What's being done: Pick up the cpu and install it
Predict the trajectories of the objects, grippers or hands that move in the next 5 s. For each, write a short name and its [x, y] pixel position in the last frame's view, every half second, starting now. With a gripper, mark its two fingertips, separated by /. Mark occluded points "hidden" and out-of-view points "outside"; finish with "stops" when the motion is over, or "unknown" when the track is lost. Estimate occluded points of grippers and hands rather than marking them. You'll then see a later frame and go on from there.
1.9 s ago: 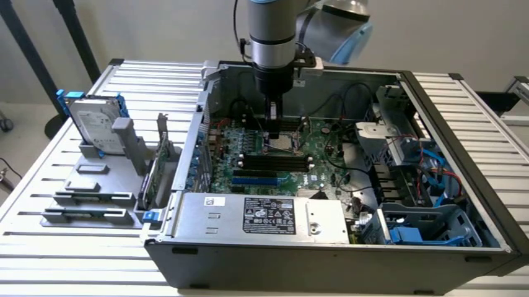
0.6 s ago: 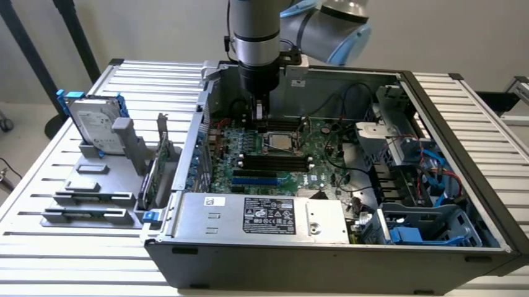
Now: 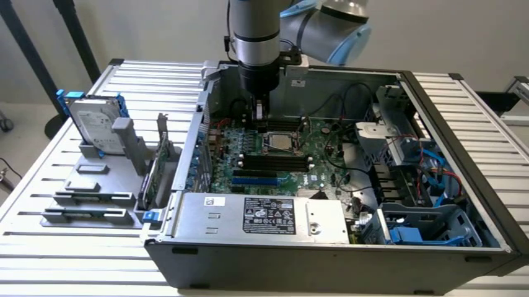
gripper: [263, 131]/[263, 131] [263, 131]/[263, 131] [265, 130]/[265, 130] [270, 125]/[270, 124] [279, 120]/[279, 120] [290, 120]/[290, 120] [301, 121]/[301, 121] [312, 122]/[312, 122] [323, 122]/[323, 122] [326, 124]/[326, 123] [325, 126]/[325, 125]

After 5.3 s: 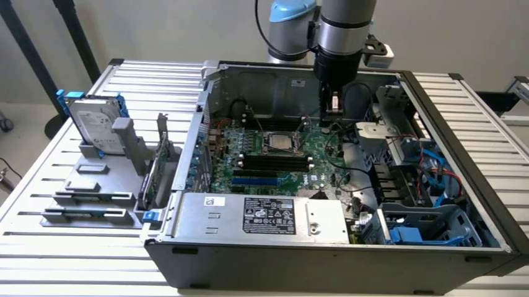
gripper: [323, 125]/[323, 125] [320, 124]/[320, 124] [318, 125]/[318, 125] [316, 126]/[316, 125] [312, 125]/[312, 125] [311, 123]/[311, 123] [306, 123]/[306, 122] [303, 121]/[303, 121] [297, 121]/[297, 121] [297, 114]/[297, 114] [302, 114]/[302, 114]

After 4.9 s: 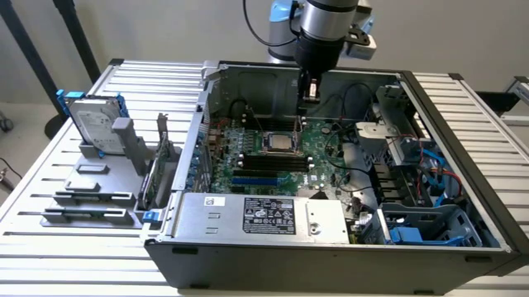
metal CPU socket cover: [296, 134] [296, 134] [296, 134] [296, 134] [296, 134] [296, 134] [295, 134] [285, 139] [281, 141] stops
gripper: [301, 114]/[301, 114] [304, 115]/[304, 115] [305, 117]/[305, 117] [307, 119]/[307, 119] [307, 122]/[307, 122] [306, 125]/[306, 125] [302, 126]/[302, 126] [296, 126]/[296, 126] [291, 126]/[291, 126] [284, 126]/[284, 126] [278, 126]/[278, 126]

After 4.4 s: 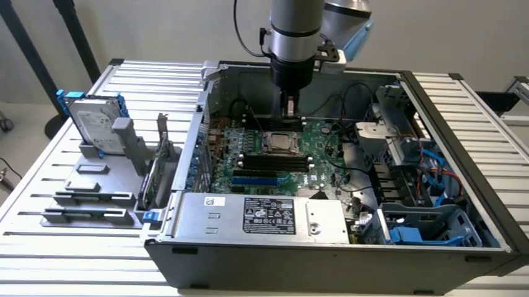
gripper: [286, 126]/[286, 126] [279, 126]/[279, 126] [270, 126]/[270, 126] [262, 126]/[262, 126] [261, 126]/[261, 126] [261, 126]/[261, 126] [261, 126]/[261, 126] [256, 126]/[256, 126] [250, 126]/[250, 126] stops

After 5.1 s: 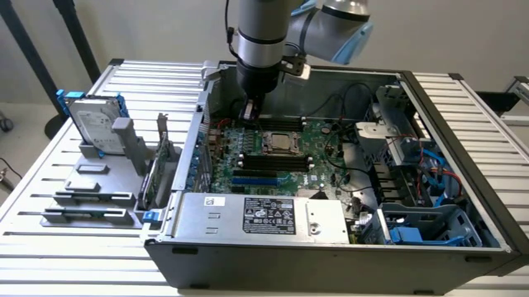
gripper: [252, 128]/[252, 128] [252, 125]/[252, 124] [250, 122]/[251, 122] [249, 121]/[249, 121] [245, 120]/[246, 120] [245, 120]/[245, 120] [245, 119]/[245, 119] [246, 118]/[246, 118] [245, 117]/[246, 116] [245, 114]/[245, 114] [245, 112]/[245, 112]

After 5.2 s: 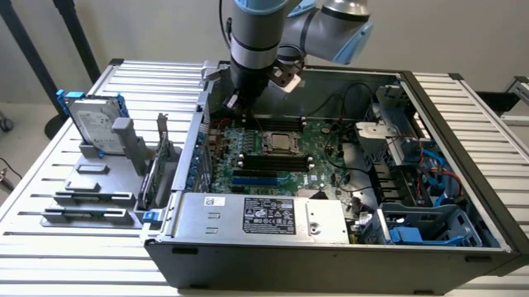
thin metal socket lever: [257, 120] [257, 120] [257, 120] [257, 120] [258, 120] [259, 119] [261, 119] [264, 119] [266, 119] [268, 120] [271, 122]
gripper: [246, 112]/[246, 112] [246, 112]/[247, 112] [247, 112]/[247, 111] [248, 112]/[248, 111] [249, 111]/[249, 111] [252, 111]/[252, 111] [255, 110]/[255, 110] [257, 108]/[257, 108] [262, 109]/[262, 108] [267, 109]/[268, 109] [268, 112]/[268, 112]

